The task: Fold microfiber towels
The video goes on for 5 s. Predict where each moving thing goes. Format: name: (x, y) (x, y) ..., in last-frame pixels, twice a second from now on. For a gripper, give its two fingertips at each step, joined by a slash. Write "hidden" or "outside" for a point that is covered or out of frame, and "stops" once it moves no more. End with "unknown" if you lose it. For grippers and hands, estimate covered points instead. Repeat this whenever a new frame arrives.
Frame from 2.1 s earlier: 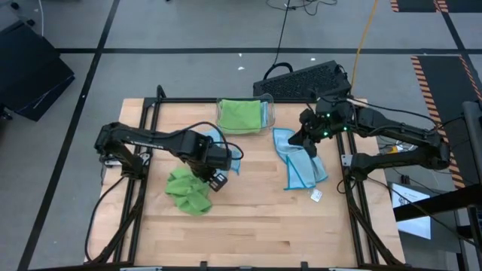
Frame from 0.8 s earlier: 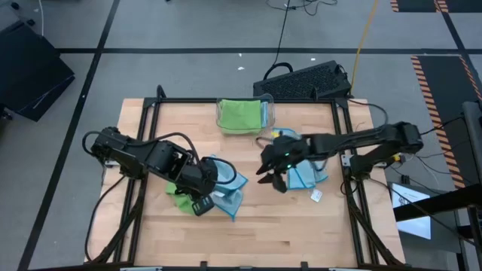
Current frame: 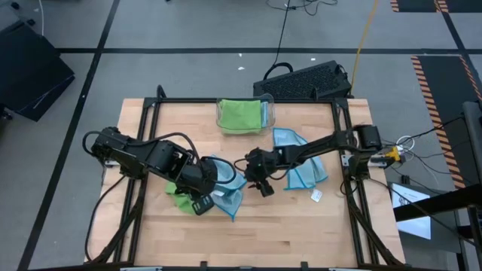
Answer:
light blue microfiber towel: (227, 187) (227, 187) (227, 188) (227, 187) (229, 186) (233, 180) (237, 175) (242, 169) (245, 189) (249, 209) (252, 229)
robot's left gripper: (204, 193)/(204, 194) (205, 193)/(205, 193) (206, 191)/(206, 191) (207, 190)/(207, 190) (210, 190)/(210, 190) (219, 182)/(219, 182) (226, 167)/(226, 167) (242, 148)/(242, 148) (242, 160)/(242, 160) (232, 213)/(232, 213) (215, 223)/(215, 223)
robot's right gripper: (248, 187)/(244, 179) (248, 187)/(244, 179) (244, 183)/(242, 178) (246, 184)/(244, 180) (247, 178)/(247, 178) (252, 177)/(252, 177) (267, 172)/(267, 172) (270, 167)/(270, 167) (274, 174)/(274, 174) (295, 202)/(295, 202) (297, 206)/(297, 206)

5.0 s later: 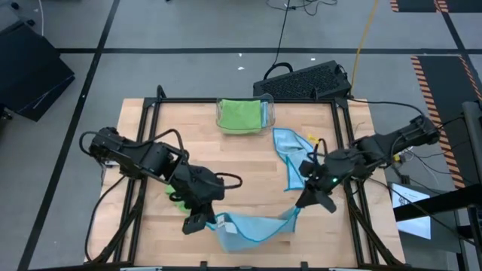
light blue microfiber towel: (252, 229) (252, 201) (252, 186) (250, 197) (251, 186) (252, 175) (258, 189) (255, 205) (253, 178) stops
robot's left gripper: (215, 223)/(215, 223) (214, 171)/(214, 171) (217, 207)/(217, 208) (215, 145)/(215, 145) (217, 147)/(217, 147) (216, 146)/(216, 146) (210, 196)/(209, 196) (222, 155)/(222, 155) (216, 156)/(216, 157) (217, 154)/(217, 154) (210, 132)/(210, 133)
robot's right gripper: (297, 206)/(297, 206) (285, 170)/(285, 170) (303, 185)/(303, 185) (290, 146)/(290, 146) (287, 149)/(287, 149) (288, 152)/(288, 152) (306, 182)/(306, 182) (295, 164)/(295, 164) (288, 156)/(288, 156) stops

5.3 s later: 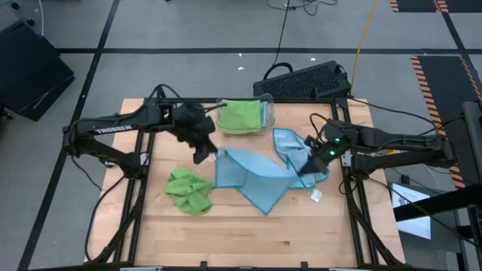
light blue microfiber towel: (258, 177) (264, 192) (258, 192) (253, 175) (249, 167) (252, 174) (252, 174) (252, 171) (252, 168) (251, 166) (251, 171)
robot's left gripper: (218, 151)/(218, 151) (221, 153)/(221, 153) (209, 187)/(209, 188) (208, 148)/(208, 148) (208, 137)/(209, 137) (209, 161)/(209, 161) (212, 178)/(212, 178) (205, 189)/(205, 189) (214, 161)/(214, 161) (212, 144)/(212, 144) (209, 163)/(209, 163)
robot's right gripper: (297, 174)/(297, 174) (318, 185)/(318, 185) (300, 154)/(300, 154) (308, 148)/(308, 148) (296, 142)/(296, 142) (304, 158)/(304, 158) (296, 157)/(296, 157) (289, 154)/(289, 154) (285, 137)/(285, 137) (289, 130)/(289, 130) (295, 149)/(295, 149)

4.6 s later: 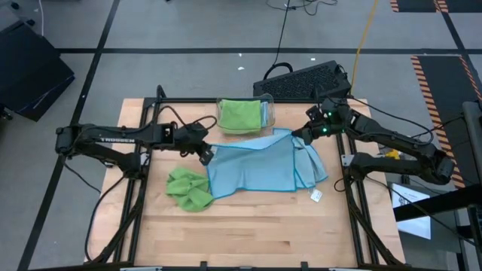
light blue microfiber towel: (251, 166) (251, 172) (251, 173) (252, 173) (251, 174) (250, 175) (250, 175) (250, 175) (250, 175) (246, 179) (243, 182)
crumpled green microfiber towel: (188, 190) (188, 190) (188, 190) (188, 190) (188, 190) (187, 189) (178, 184) (167, 178) stops
robot's left gripper: (212, 146)/(212, 147) (210, 166)/(210, 167) (210, 176)/(210, 176) (212, 183)/(212, 184) (213, 182)/(215, 187) (206, 193)/(211, 198) (170, 180)/(174, 184) (211, 186)/(213, 190) (216, 200)/(218, 204) (208, 207)/(208, 208) (201, 213)/(201, 213)
robot's right gripper: (291, 133)/(291, 133) (295, 154)/(295, 154) (295, 172)/(295, 172) (295, 176)/(295, 176) (294, 176)/(297, 174) (284, 171)/(286, 169) (284, 175)/(286, 173) (279, 181)/(281, 179) (275, 190)/(276, 188) (274, 190)/(275, 189) (275, 194)/(277, 192)

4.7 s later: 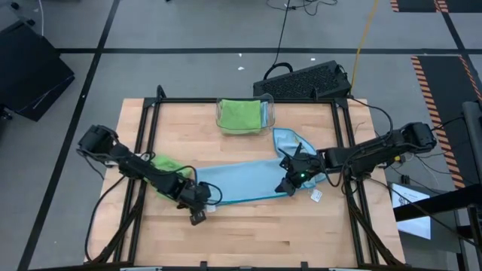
light blue microfiber towel: (244, 182) (243, 182) (242, 184) (242, 190) (242, 195) stops
robot's left gripper: (203, 208)/(203, 209) (208, 203)/(208, 204) (212, 198)/(212, 198) (205, 208)/(206, 208) (204, 214)/(204, 214) (204, 221)/(204, 221) (205, 193)/(208, 198) (197, 179)/(202, 190) (198, 180)/(201, 189) (196, 183)/(197, 188) (208, 183)/(208, 183)
robot's right gripper: (274, 191)/(276, 190) (274, 192)/(275, 190) (271, 192)/(271, 192) (275, 191)/(276, 191) (281, 204)/(281, 204) (276, 204)/(277, 204) (275, 195)/(276, 194) (280, 190)/(280, 188) (282, 190)/(281, 188) (273, 185)/(273, 183) (236, 173)/(236, 169)

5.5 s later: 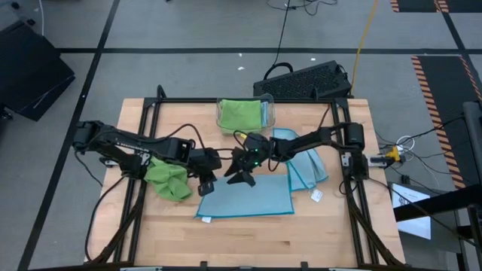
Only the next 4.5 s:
robot's left gripper: (215, 180)/(216, 180) (215, 181)/(215, 181) (214, 184)/(215, 184) (215, 184)/(215, 184) (199, 191)/(205, 200) (204, 195)/(211, 203) (208, 194)/(212, 200) (206, 189)/(210, 197) (214, 190)/(216, 203) (211, 193)/(212, 201)
robot's right gripper: (226, 182)/(224, 176) (219, 183)/(216, 175) (216, 186)/(214, 182) (216, 184)/(216, 184) (219, 181)/(219, 181) (226, 178)/(226, 178) (226, 179)/(226, 179) (228, 191)/(228, 191) stops

